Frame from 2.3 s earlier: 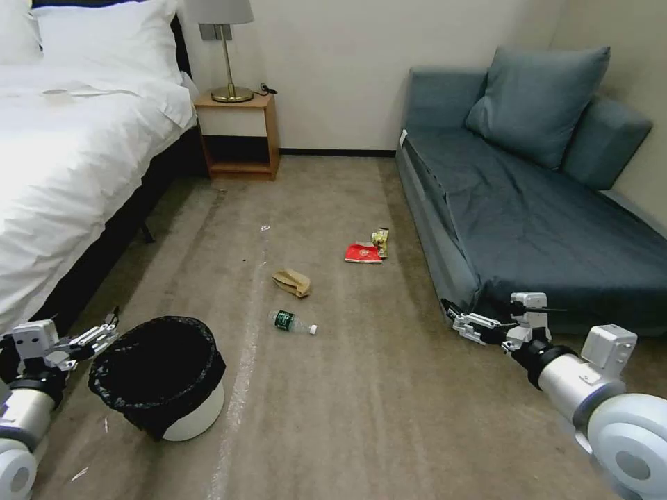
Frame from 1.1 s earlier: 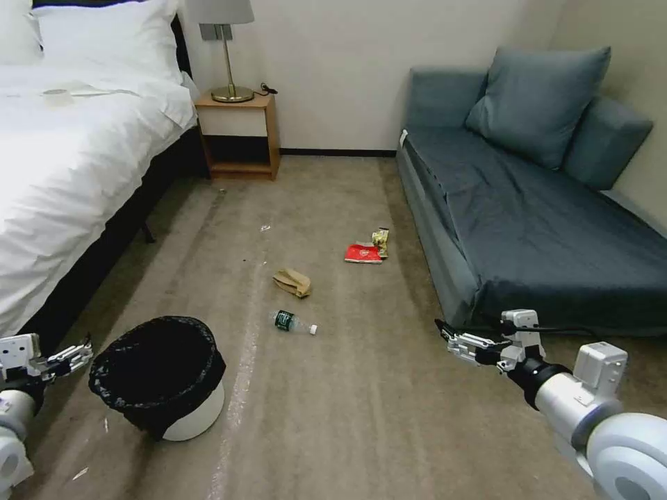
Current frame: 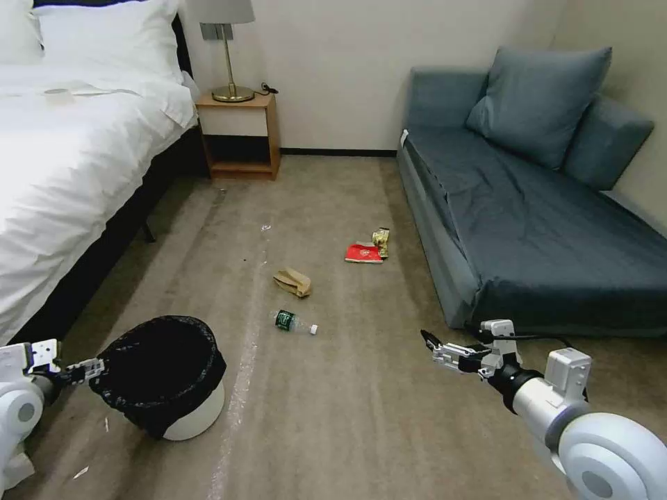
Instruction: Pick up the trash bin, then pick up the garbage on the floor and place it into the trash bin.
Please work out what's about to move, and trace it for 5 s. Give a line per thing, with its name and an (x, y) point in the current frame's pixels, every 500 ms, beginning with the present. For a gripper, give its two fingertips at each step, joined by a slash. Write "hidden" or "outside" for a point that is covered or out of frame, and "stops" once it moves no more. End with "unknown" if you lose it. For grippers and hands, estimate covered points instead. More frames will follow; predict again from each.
white trash bin with black liner: (157, 377) (157, 377) (157, 377) (159, 376) (165, 375) (170, 374) (170, 364) (148, 360) (132, 352) (126, 343) (123, 345)
robot's left gripper: (45, 378)/(101, 364) (66, 369)/(117, 357) (108, 367)/(152, 356) (103, 371)/(147, 360) (123, 370)/(143, 365) (133, 371)/(145, 368) (126, 356)/(135, 355) (105, 341)/(107, 341) (89, 326)/(90, 326) (81, 314)/(82, 314) (79, 319)/(80, 319)
robot's right gripper: (468, 327)/(424, 332) (460, 327)/(418, 331) (456, 324)/(414, 327) (447, 320)/(406, 323) (444, 317)/(404, 319) (449, 320)/(408, 321) (459, 327)/(417, 327) (462, 328)/(419, 329) (464, 328)/(421, 328) (465, 328)/(422, 329) (462, 341)/(419, 343)

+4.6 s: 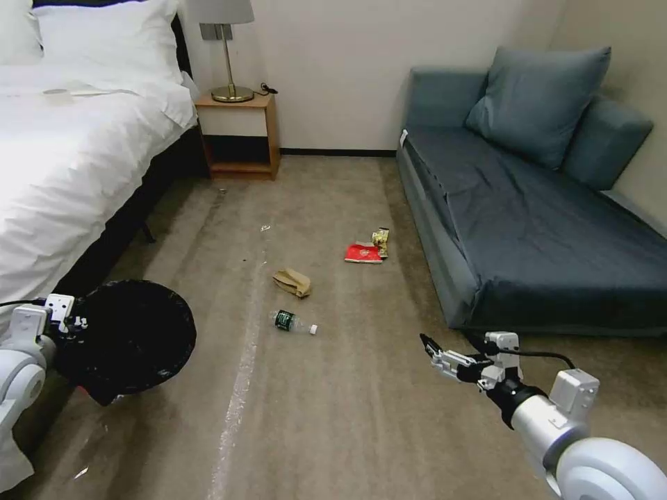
white trash bin with black liner: (125, 341) (122, 346) (121, 346) (120, 347) (118, 345) (116, 344) (112, 345) stops
clear plastic bottle with green label: (292, 322) (292, 322) (291, 326) (290, 330) (289, 338) (288, 352) (286, 372) (283, 401) (280, 432) (277, 464) (274, 482)
crumpled brown paper bag: (293, 282) (293, 282) (292, 286) (291, 289) (290, 295) (289, 306) (288, 322) (286, 344) (283, 367) (281, 390) (279, 404)
robot's left gripper: (81, 314)/(82, 314) (77, 320)/(79, 320) (76, 321)/(78, 322) (75, 321)/(76, 321) (73, 318)/(74, 319) (70, 317)/(71, 317) (64, 317)/(65, 317) (63, 319)/(64, 319) (62, 319)/(63, 319) (64, 318)/(65, 319) (59, 314)/(60, 314)
robot's right gripper: (465, 333)/(422, 334) (461, 342)/(419, 344) (460, 345)/(417, 348) (459, 348)/(417, 352) (458, 352)/(416, 357) (457, 355)/(414, 361) (454, 355)/(411, 361) (450, 353)/(408, 359) (448, 354)/(407, 360) (448, 357)/(406, 363) (442, 360)/(401, 367)

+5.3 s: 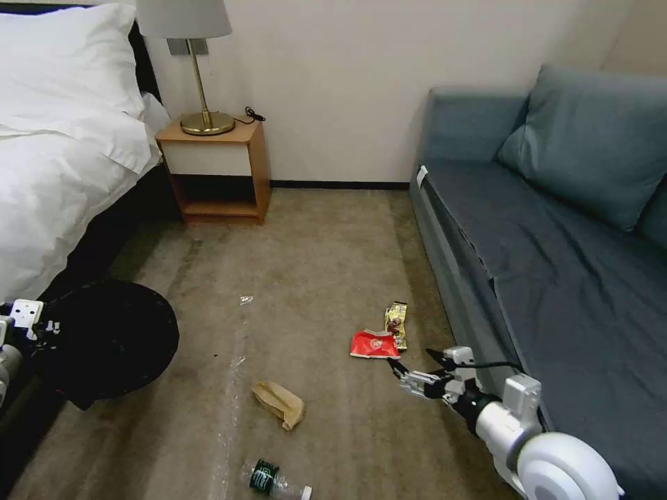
white trash bin with black liner: (106, 343) (116, 350) (133, 347) (132, 357) (127, 361) (128, 367) (125, 372) (123, 376) (123, 377) (123, 380) (131, 382)
clear plastic bottle with green label: (274, 482) (274, 482) (274, 482) (274, 482) (274, 482) (274, 482) (274, 484) (276, 490) (272, 487) (258, 471) (210, 415)
robot's left gripper: (56, 317)/(58, 317) (66, 324)/(67, 324) (85, 316)/(86, 317) (86, 328)/(87, 328) (75, 329)/(76, 329) (79, 338)/(80, 338) (74, 343)/(75, 343) (70, 348)/(71, 348) (70, 348)/(71, 348) (69, 352)/(70, 352) (80, 355)/(81, 356)
robot's right gripper: (430, 352)/(391, 360) (387, 370)/(352, 383) (379, 415)/(348, 437) (316, 430)/(287, 461) (281, 447)/(250, 483) (278, 460)/(249, 498) (269, 469)/outside (274, 470)/outside (266, 484)/outside (261, 467)/(256, 475) (232, 398)/(227, 406)

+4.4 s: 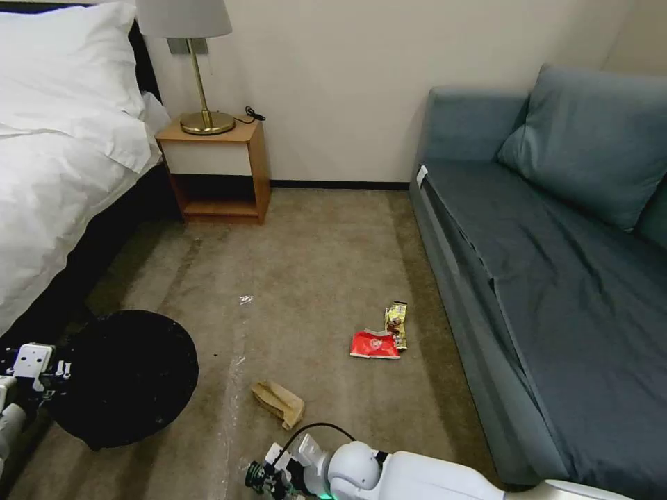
white trash bin with black liner: (122, 379) (130, 382) (137, 384) (140, 388) (141, 389) (135, 389) (121, 388) (113, 386) (115, 390) (118, 394) (115, 397)
clear plastic bottle with green label: (268, 482) (220, 426) (171, 371) (159, 367) (155, 357) hidden (119, 402) (110, 399) (114, 402) stops
robot's left gripper: (70, 351)/(71, 351) (76, 355)/(77, 355) (88, 356)/(89, 356) (90, 358)/(91, 359) (89, 360)/(91, 360) (83, 360)/(84, 360) (68, 359)/(69, 359) (56, 357)/(57, 358) (64, 358)/(65, 358) (63, 364)/(64, 364) (57, 366)/(58, 366)
robot's right gripper: (259, 478)/(255, 485) (241, 413)/(236, 421) (172, 347)/(165, 355) (157, 360)/(150, 367) (157, 344)/(135, 365) (180, 340)/(142, 379) (235, 344)/(204, 376) (288, 364)/(263, 392) (310, 381)/(288, 410) (314, 388)/(295, 416) (305, 392)/(291, 412)

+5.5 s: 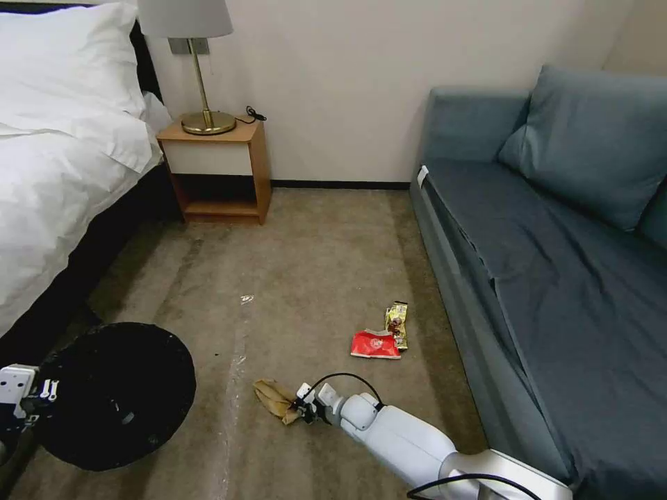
white trash bin with black liner: (114, 397) (121, 395) (128, 393) (138, 382) (140, 372) (135, 361) (130, 347) (125, 333) (128, 327) stops
clear plastic bottle with green label: (115, 406) (122, 405) (129, 404) (139, 396) (146, 385) hidden hidden hidden hidden hidden hidden
crumpled brown paper bag: (277, 401) (267, 353) (257, 305) (223, 292) (143, 335) (152, 372) (149, 358) (145, 344) (148, 338) stops
robot's left gripper: (58, 366)/(59, 366) (55, 367)/(56, 367) (70, 364)/(72, 365) (86, 353)/(87, 353) (88, 346)/(89, 346) (83, 334)/(84, 334) (77, 328)/(78, 328) (70, 305)/(71, 305) (74, 299)/(75, 299) stops
robot's right gripper: (299, 400)/(295, 406) (297, 385)/(297, 385) (270, 325)/(270, 325) (238, 306)/(238, 306) (165, 348)/(164, 349) (169, 371)/(153, 383) (205, 312)/(165, 338) (305, 276)/(267, 285) (411, 276)/(376, 276) (460, 285)/(424, 282) (463, 292)/(427, 288)

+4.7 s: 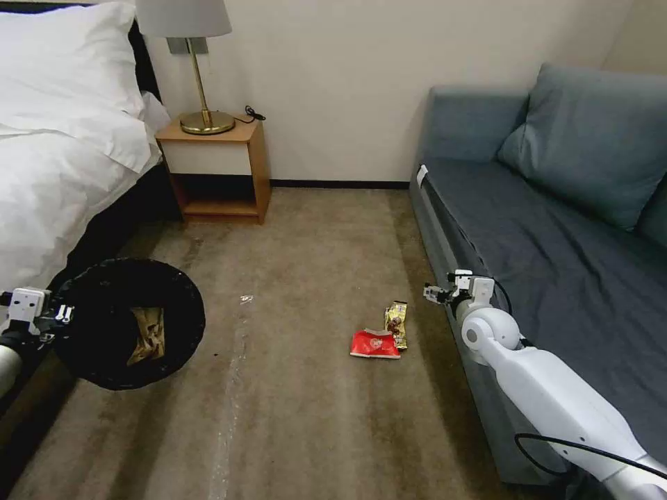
white trash bin with black liner: (127, 323) (126, 325) (126, 329) (128, 333) (127, 336) (125, 336) (122, 337) (117, 339) (112, 342) (106, 347) (119, 352)
crumpled brown paper bag: (147, 334) (146, 335) (146, 341) (147, 344) (147, 346) (144, 346) (141, 346) (138, 348) (133, 351) (127, 356) (135, 361)
robot's left gripper: (76, 295)/(78, 295) (76, 295)/(77, 296) (76, 300)/(77, 300) (77, 303)/(79, 303) (78, 305)/(79, 305) (76, 305)/(77, 305) (73, 306)/(74, 306) (69, 307)/(70, 307) (60, 312)/(61, 313) (52, 321)/(53, 321) (68, 324)/(69, 324)
robot's right gripper: (462, 288)/(426, 284) (466, 295)/(430, 290) (464, 304)/(428, 299) (467, 310)/(431, 304) (465, 312)/(429, 307) (461, 313)/(425, 308) (454, 314)/(419, 309) (448, 320)/(413, 315) (424, 313)/(389, 310) (391, 315)/(360, 320) (394, 363)/(367, 382)

